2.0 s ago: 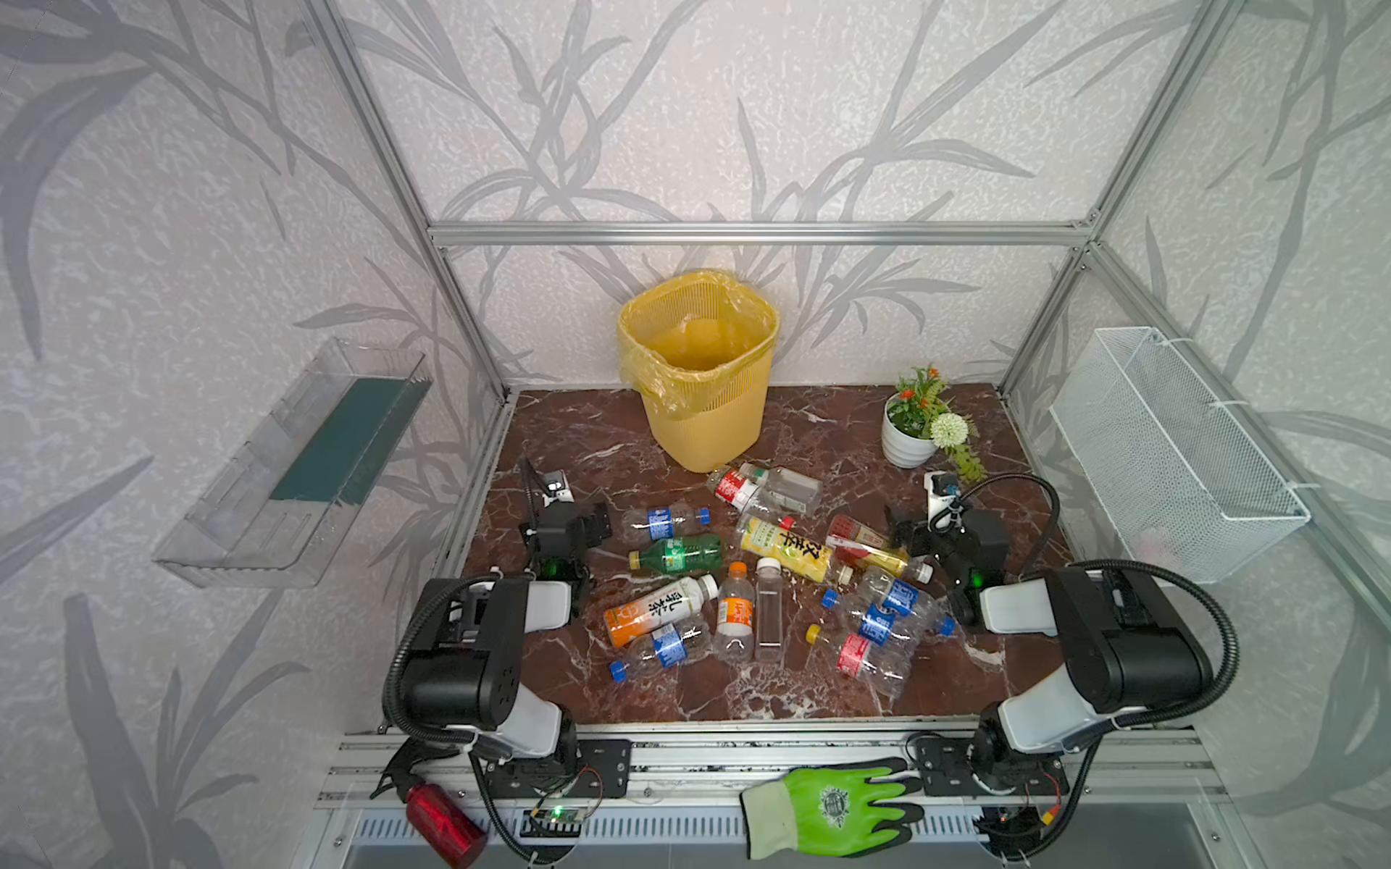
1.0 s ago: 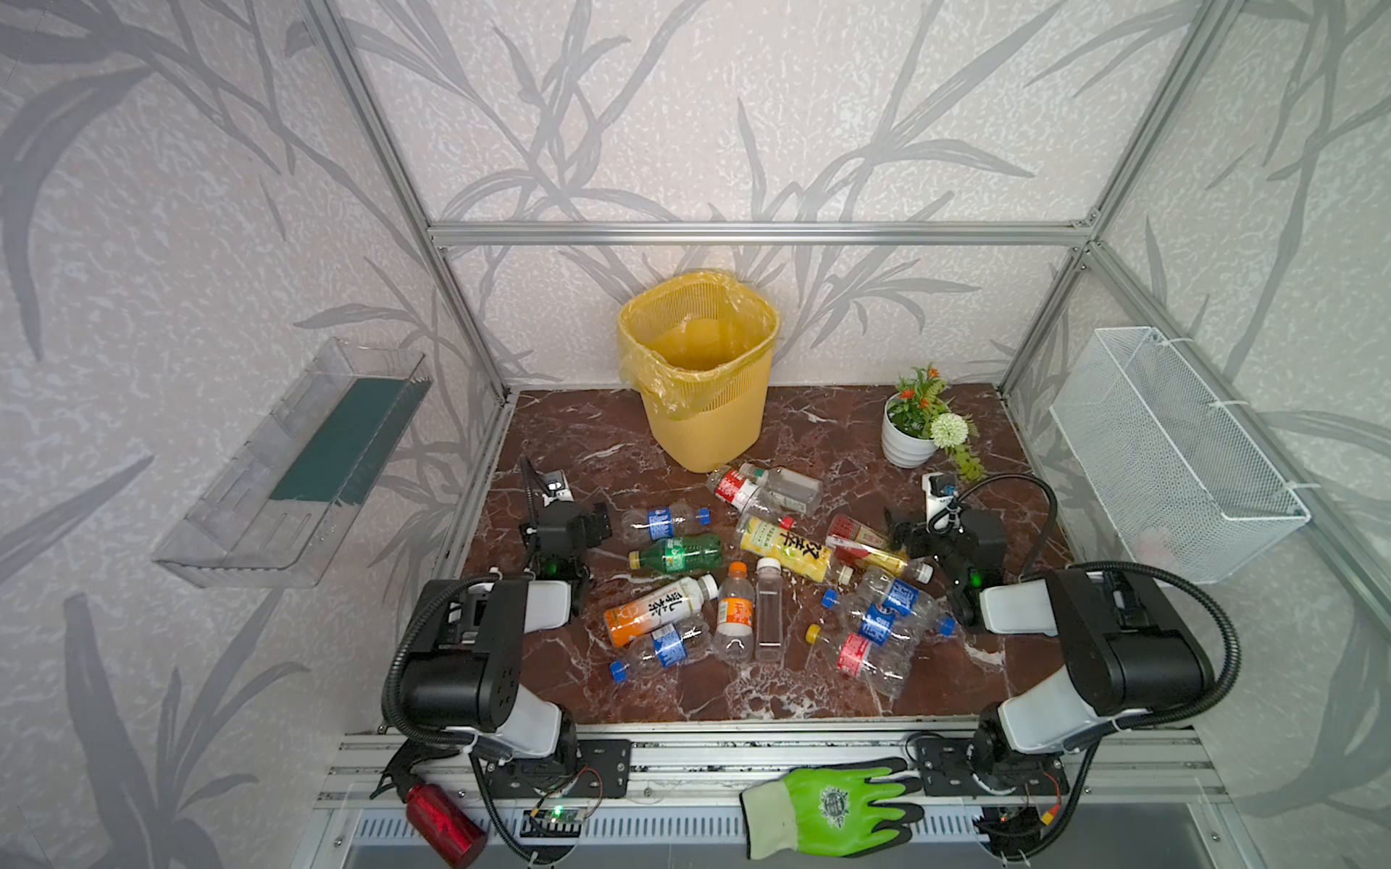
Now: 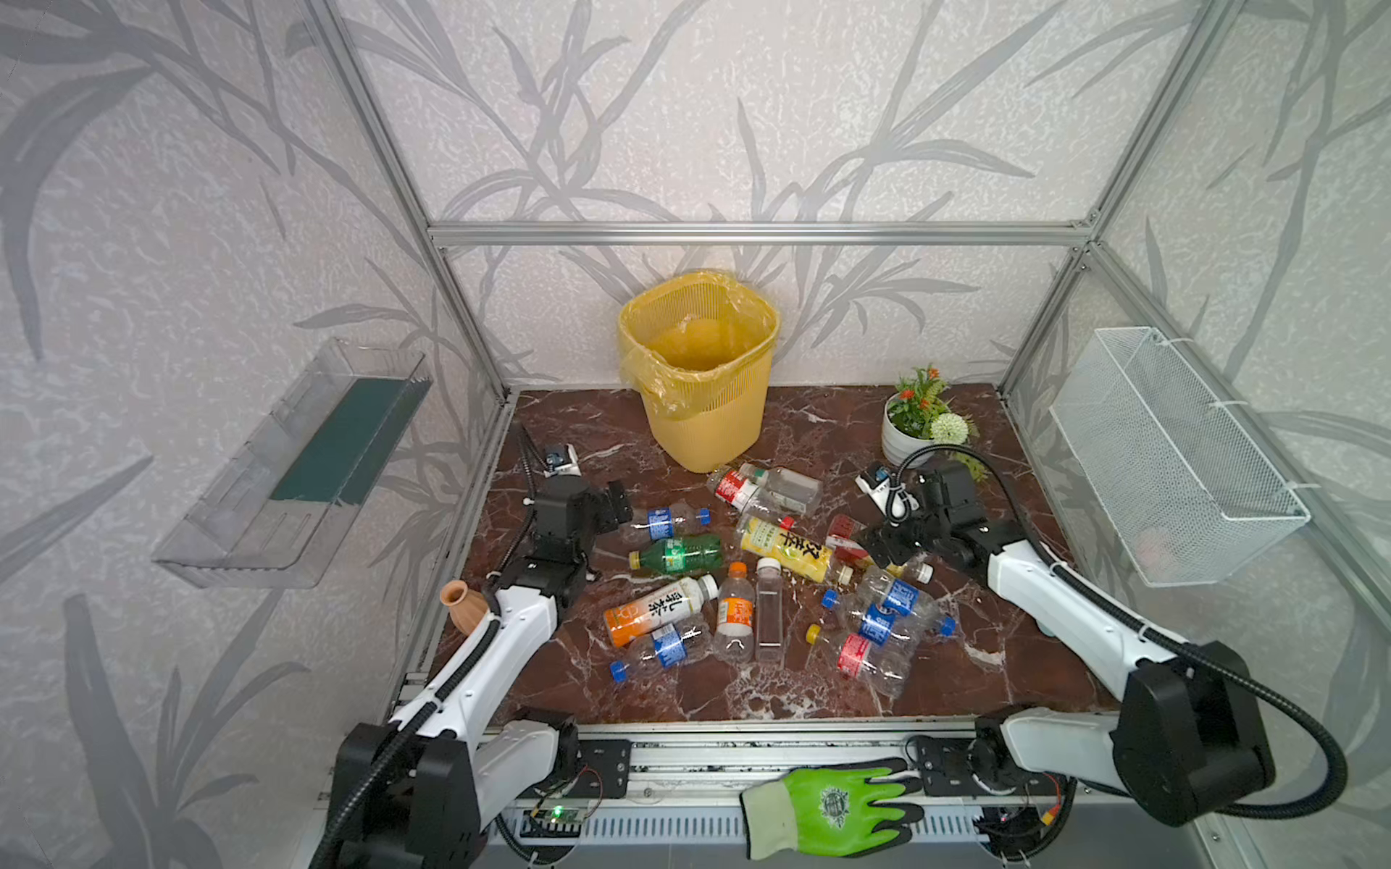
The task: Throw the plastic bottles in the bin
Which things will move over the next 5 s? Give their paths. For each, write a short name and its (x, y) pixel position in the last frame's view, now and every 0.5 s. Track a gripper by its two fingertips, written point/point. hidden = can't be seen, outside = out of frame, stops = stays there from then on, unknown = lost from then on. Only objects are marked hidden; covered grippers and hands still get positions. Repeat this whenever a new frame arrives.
red-label amber drink bottle: (876, 550) (876, 550) (876, 545) (874, 540) (872, 520) (873, 437) (809, 296) (737, 265) hidden hidden hidden
robot's left gripper: (565, 494)/(617, 481) (566, 501)/(619, 486) (565, 501)/(619, 486) (564, 503)/(618, 489) (563, 505)/(616, 490) (560, 502)/(613, 486) (558, 499)/(611, 482) (571, 498)/(625, 483) (587, 496)/(642, 487) (658, 507)/(711, 522) (733, 531)/(777, 552)
robot's right gripper: (855, 536)/(886, 508) (853, 555)/(878, 527) (850, 551)/(873, 524) (848, 547)/(869, 521) (845, 536)/(861, 515) (850, 444)/(875, 427) (839, 284)/(870, 266) (697, 291)/(737, 273) (775, 337)/(824, 309) (870, 491)/(917, 482) (900, 507)/(949, 508)

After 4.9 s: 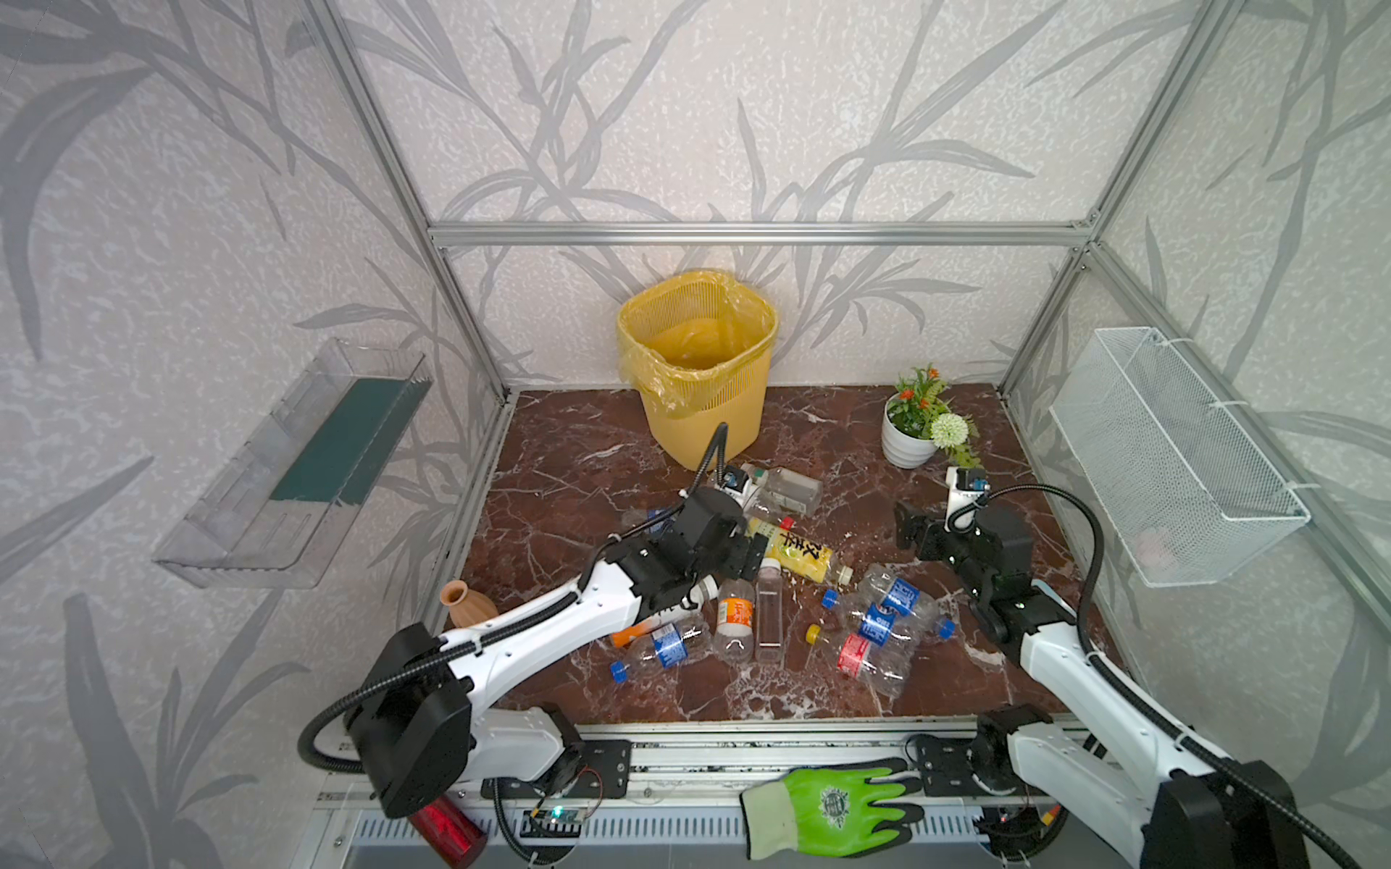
clear square bottle with white cap: (769, 608) (769, 608) (769, 608) (769, 608) (769, 608) (770, 603) (771, 594) (753, 521) (685, 351) hidden hidden
robot's left gripper: (714, 518)/(762, 539) (757, 589)/(793, 607) (759, 602)/(791, 614) (762, 603)/(793, 615) (763, 607)/(791, 618) (769, 610)/(791, 618) (772, 610)/(791, 616) (768, 533)/(788, 541) (657, 363)/(681, 368) (663, 286)/(717, 292) (654, 319)/(715, 331)
robot's right gripper: (896, 504)/(944, 503) (903, 506)/(952, 509) (903, 509)/(952, 514) (908, 509)/(957, 514) (909, 510)/(958, 516) (911, 510)/(960, 516) (915, 509)/(963, 515) (916, 509)/(965, 515) (919, 498)/(967, 503) (910, 490)/(957, 491) (871, 493)/(915, 480)

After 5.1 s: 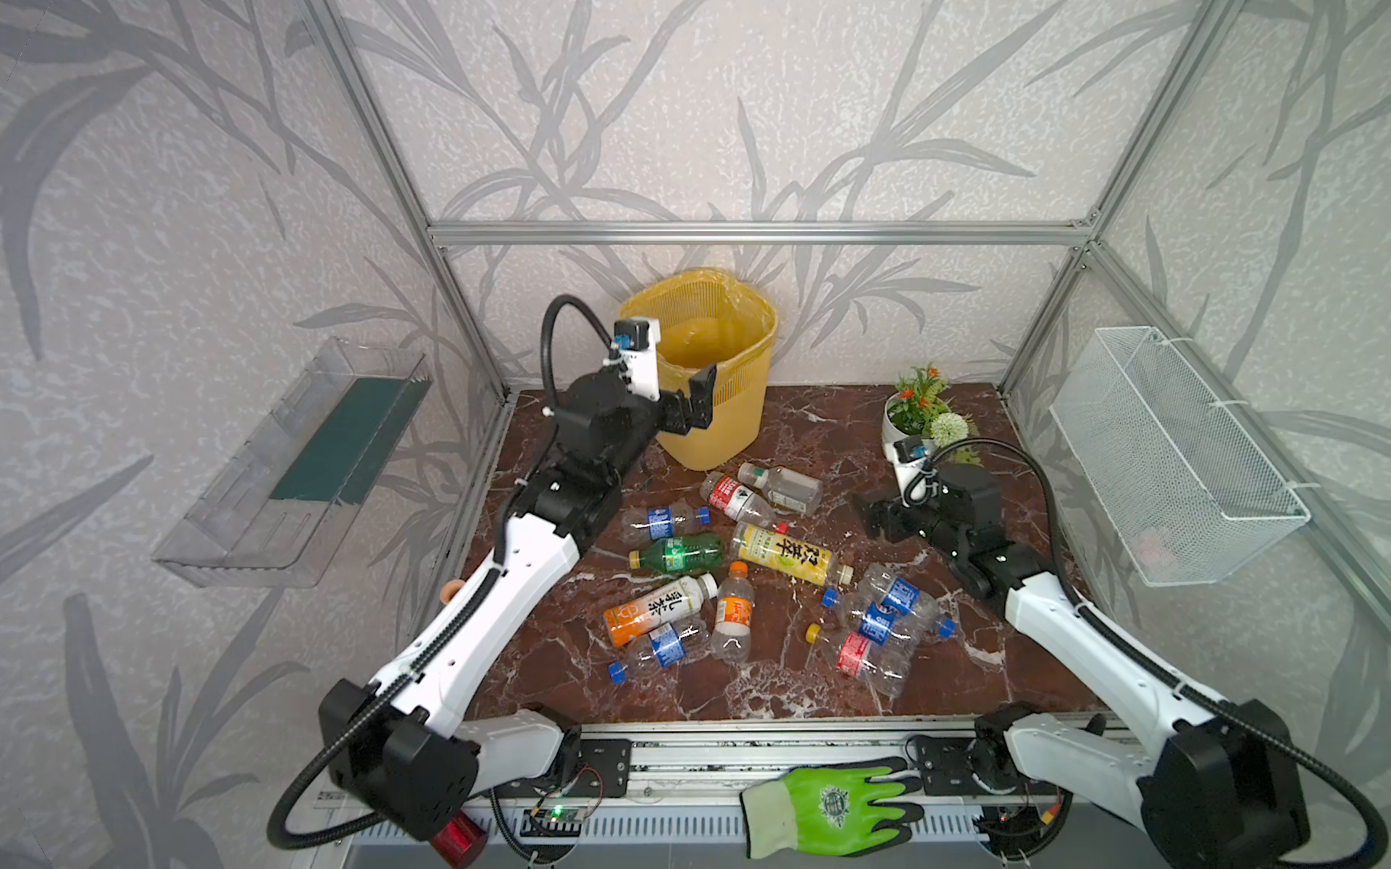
yellow-label tea bottle: (789, 554) (789, 554) (789, 556) (789, 558) (789, 538) (800, 453) (798, 304) (704, 308) (705, 362) stops
robot's left gripper: (649, 355)/(709, 366) (589, 500)/(645, 491) (580, 519)/(636, 506) (578, 524)/(633, 510) (572, 525)/(627, 510) (566, 529)/(622, 511) (566, 538)/(621, 518) (578, 530)/(632, 512) (590, 529)/(644, 515) (635, 529)/(689, 527) (706, 556)/(750, 568)
robot's right gripper: (851, 496)/(893, 478) (789, 546)/(814, 509) (779, 570)/(793, 534) (779, 573)/(789, 543) (777, 561)/(785, 539) (803, 487)/(822, 462) (810, 345)/(844, 322) (701, 304)/(744, 280) (782, 370)/(831, 345) (876, 501)/(923, 496) (893, 510)/(941, 511)

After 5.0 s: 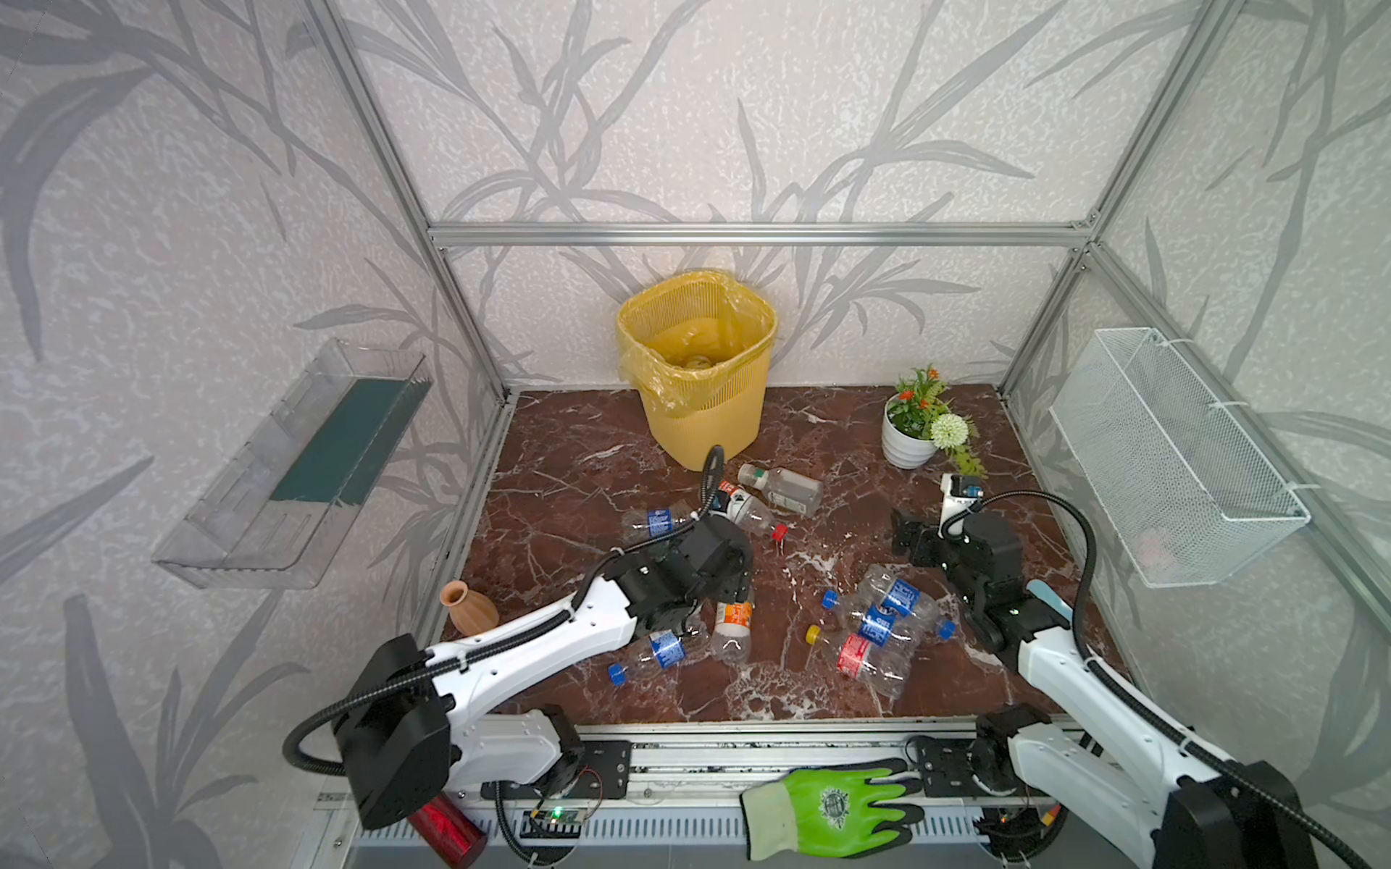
clear bottle with orange cap and label: (735, 613) (739, 613) (746, 612) (751, 594) (730, 479) (665, 351) (698, 348) hidden hidden hidden hidden
robot's left gripper: (702, 552)/(746, 563) (721, 599)/(757, 612) (738, 604)/(774, 618) (749, 608)/(774, 619) (722, 474)/(753, 484) (656, 277)/(701, 283) (678, 285)/(732, 291) (638, 415)/(693, 419) (611, 537)/(663, 535) (622, 564)/(674, 568) (610, 558)/(665, 558)
robot's right gripper: (893, 510)/(941, 511) (892, 510)/(939, 513) (894, 509)/(941, 512) (898, 507)/(946, 511) (898, 509)/(944, 512) (896, 508)/(942, 509) (898, 508)/(943, 509) (884, 514)/(925, 511) (849, 512)/(887, 503) (795, 509)/(829, 490) (733, 525)/(759, 499)

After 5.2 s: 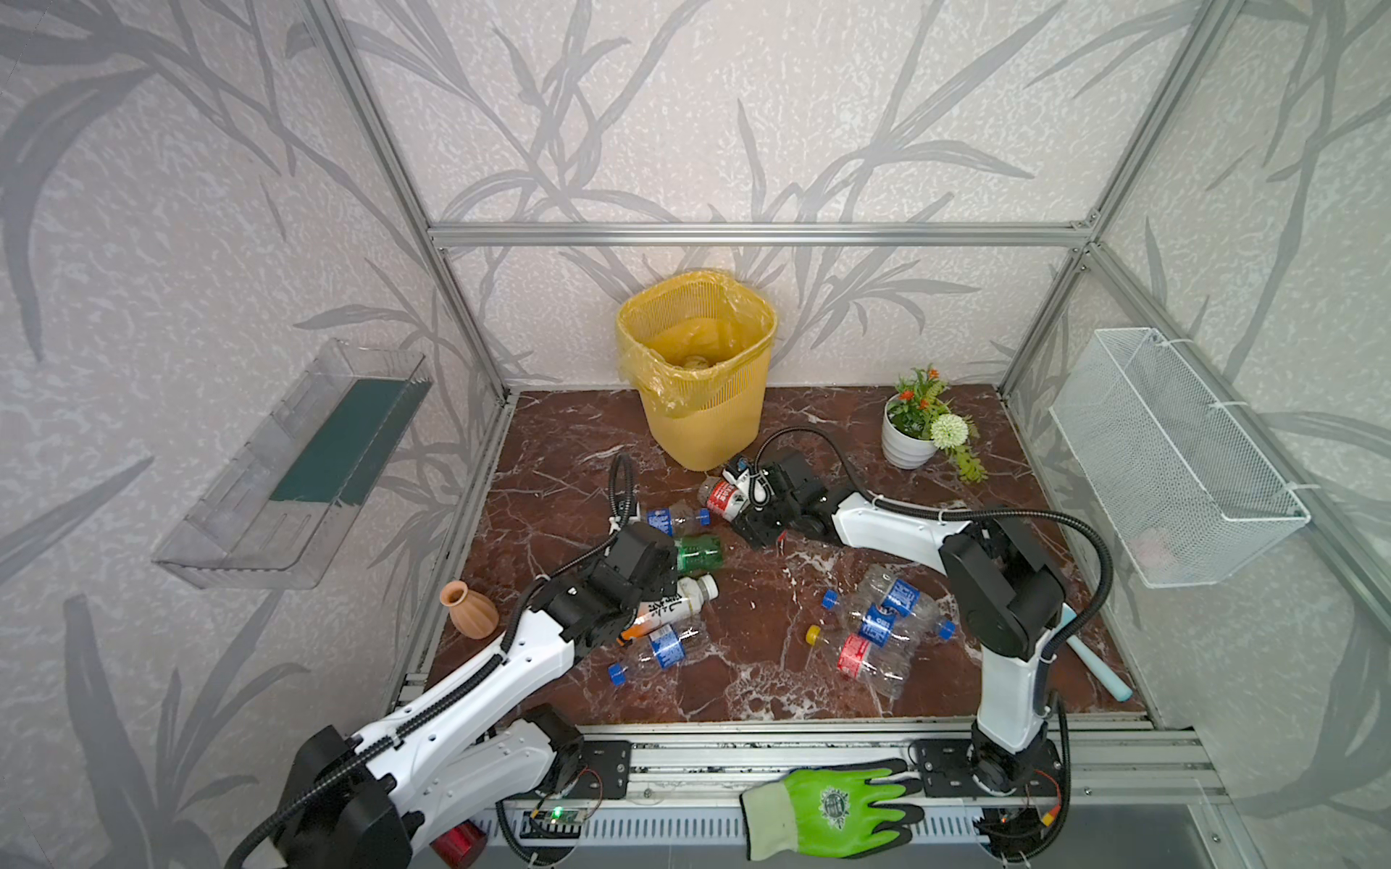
clear bottle with red cap and label: (743, 506) (743, 506) (745, 505) (761, 486) (831, 377) (761, 355) (694, 358) stops
robot's left gripper: (607, 558)/(665, 557) (604, 556)/(662, 555) (601, 557)/(659, 555) (596, 554)/(655, 550) (591, 548)/(650, 539) (605, 545)/(662, 539) (607, 539)/(665, 535) (618, 552)/(672, 552) (630, 575)/(674, 586) (636, 556)/(672, 581) (637, 583)/(666, 614)
robot's right gripper: (732, 526)/(757, 499) (727, 521)/(749, 494) (730, 522)/(746, 501) (749, 502)/(766, 485) (833, 413)/(862, 393) (677, 279)/(722, 255) (733, 348)/(783, 316) (789, 486)/(828, 458) (813, 490)/(856, 468) stops

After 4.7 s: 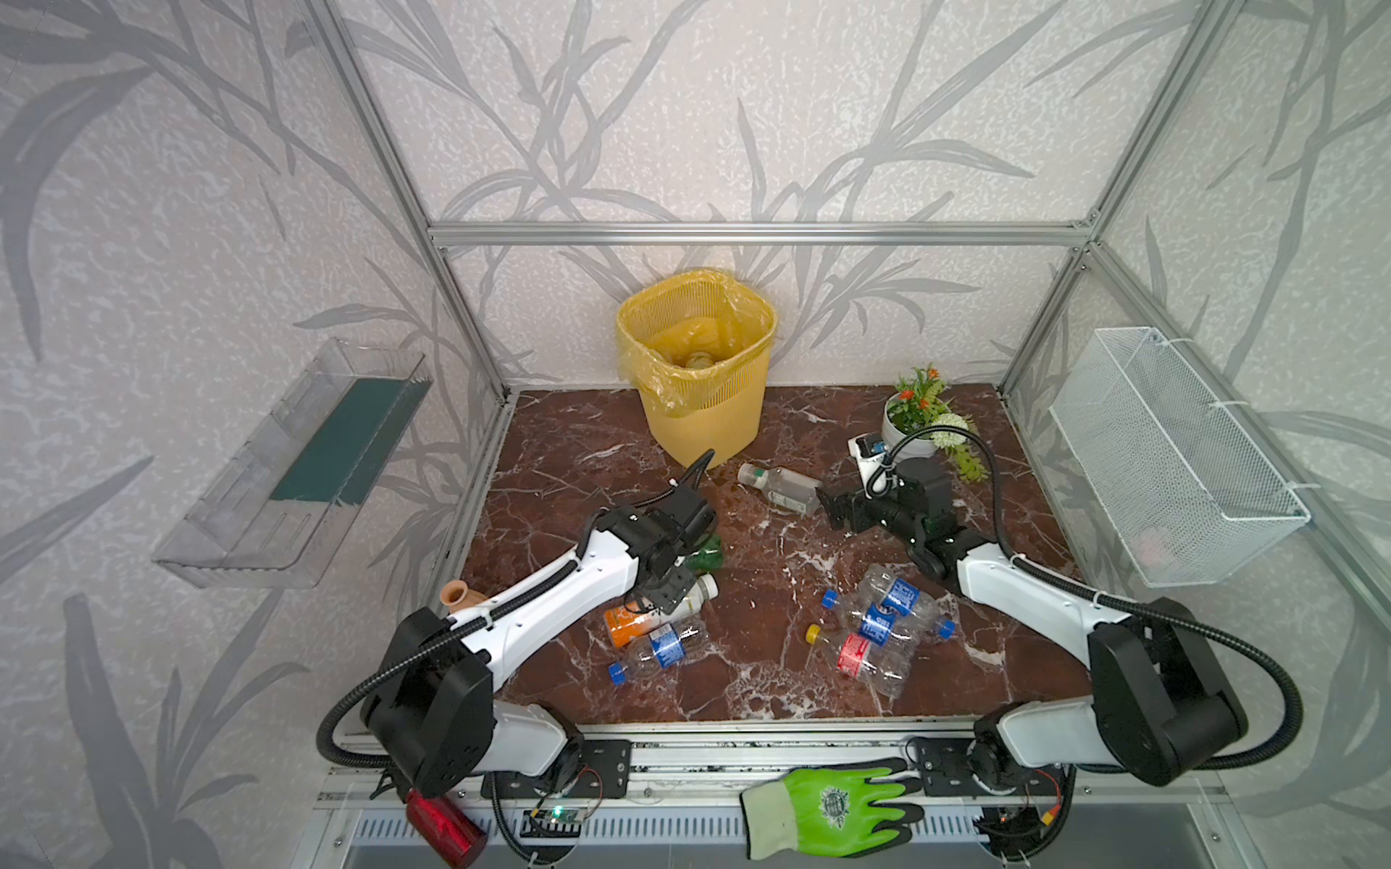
white and orange tea bottle: (658, 610) (658, 610) (658, 610) (663, 602) (675, 550) (650, 430) (698, 293) (676, 348) (666, 351) stops
robot's left gripper: (639, 564)/(672, 593) (639, 587)/(668, 618) (652, 597)/(678, 625) (658, 602)/(678, 624) (674, 555)/(694, 576) (646, 417)/(682, 439) (674, 234)/(724, 248) (666, 250)/(728, 270) (642, 385)/(699, 397) (580, 510)/(637, 501) (580, 534)/(635, 522)
robot's right gripper: (818, 490)/(860, 470) (823, 491)/(863, 472) (833, 487)/(874, 471) (833, 486)/(874, 470) (836, 485)/(877, 470) (841, 485)/(884, 470) (848, 484)/(892, 469) (846, 480)/(890, 461) (803, 472)/(840, 444) (776, 496)/(801, 463) (775, 505)/(791, 480)

